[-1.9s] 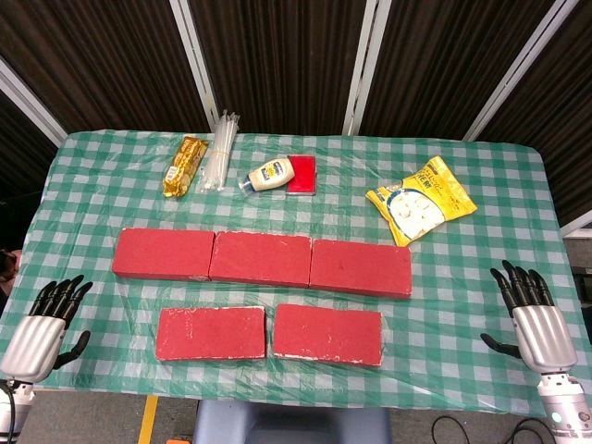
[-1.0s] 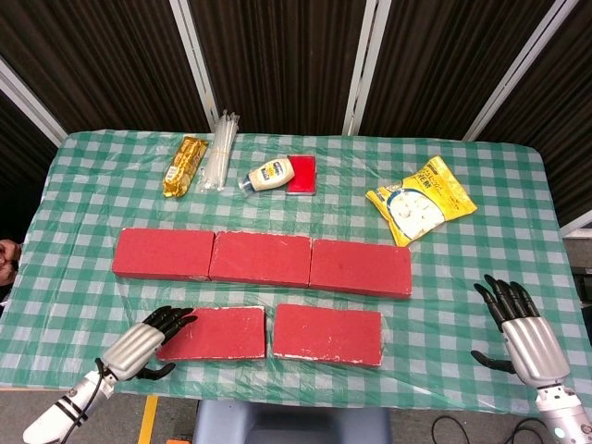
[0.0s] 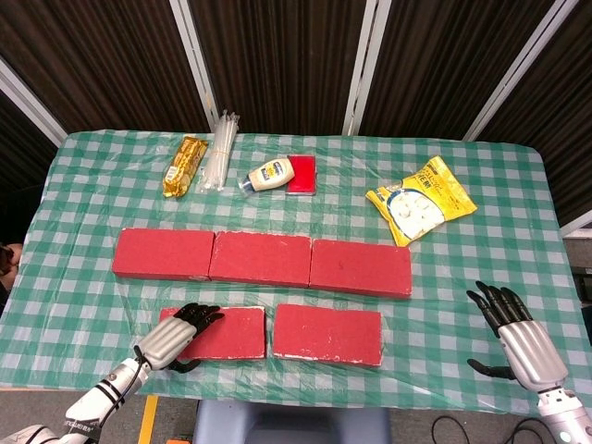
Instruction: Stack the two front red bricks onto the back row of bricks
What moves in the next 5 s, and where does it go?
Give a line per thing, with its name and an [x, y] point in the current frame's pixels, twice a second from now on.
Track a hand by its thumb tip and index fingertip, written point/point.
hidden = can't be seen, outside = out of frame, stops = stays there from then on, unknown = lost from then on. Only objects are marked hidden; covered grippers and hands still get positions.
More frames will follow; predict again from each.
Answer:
red brick: [211, 333] [211, 333] [211, 332] [211, 330] [210, 328] [204, 326] [206, 305] [214, 267] [216, 250] stops
left robot hand: [200, 361]/[224, 314] [201, 360]/[227, 315] [201, 359]/[227, 314] [201, 356]/[226, 311] [200, 354]/[226, 307] [195, 352]/[218, 305] [197, 333]/[220, 285] [204, 291]/[229, 245] [206, 273]/[232, 228] stops

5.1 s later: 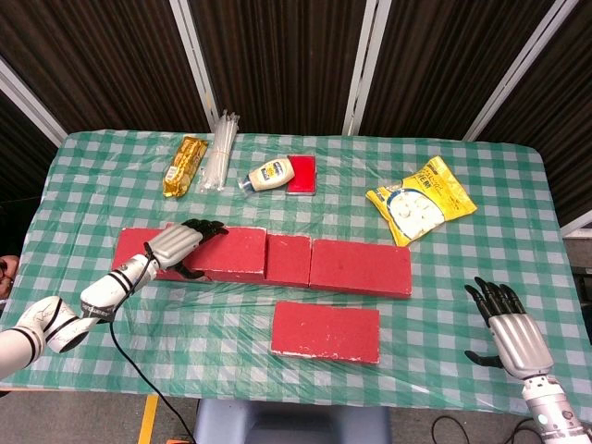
left robot hand: [204, 274]/[228, 231] [204, 274]/[229, 231] [205, 268]/[230, 229] [207, 272]/[233, 234] [208, 275]/[234, 237] [192, 279]/[219, 239] [138, 308]/[154, 263] [117, 319]/[129, 272] stops
right robot hand: [465, 352]/[465, 285] [465, 352]/[464, 286] [466, 352]/[465, 286] [466, 352]/[466, 286] [466, 352]/[466, 286] [453, 354]/[450, 289] [400, 365]/[386, 300] [353, 375]/[338, 312] [341, 366]/[328, 304] [341, 365]/[327, 302] [342, 362]/[332, 303]

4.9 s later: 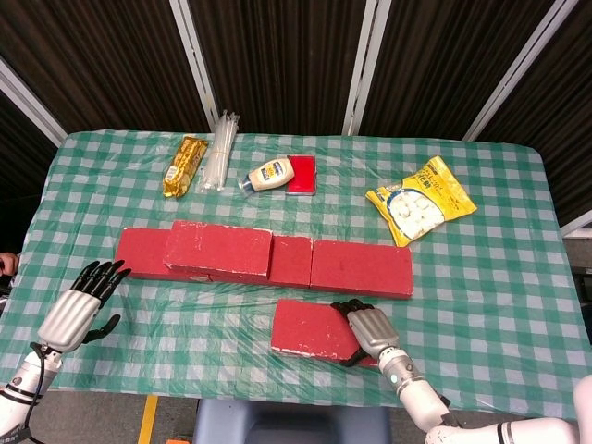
red brick: [327, 333] [330, 326] [334, 277] [350, 249] [338, 257] [329, 259] [324, 257] stops
left robot hand: [118, 315]/[130, 270] [115, 314]/[126, 268] [114, 309]/[124, 264] [111, 305]/[120, 259] stops
right robot hand: [340, 363]/[331, 304] [346, 357]/[335, 296] [352, 310]/[339, 248] [367, 276]/[353, 220] [355, 282]/[341, 228] [346, 284]/[333, 230] [340, 283]/[327, 229] [336, 283]/[323, 226] [337, 284]/[323, 227] [339, 286]/[326, 229] [356, 274]/[346, 212]

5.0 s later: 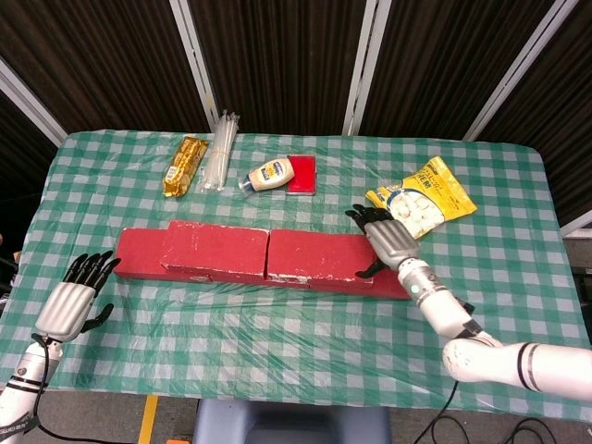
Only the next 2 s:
right robot hand: [356, 274]/[346, 212] [392, 283]/[398, 230] [375, 296]/[379, 253] [367, 301]/[371, 254] [398, 302]/[402, 244]

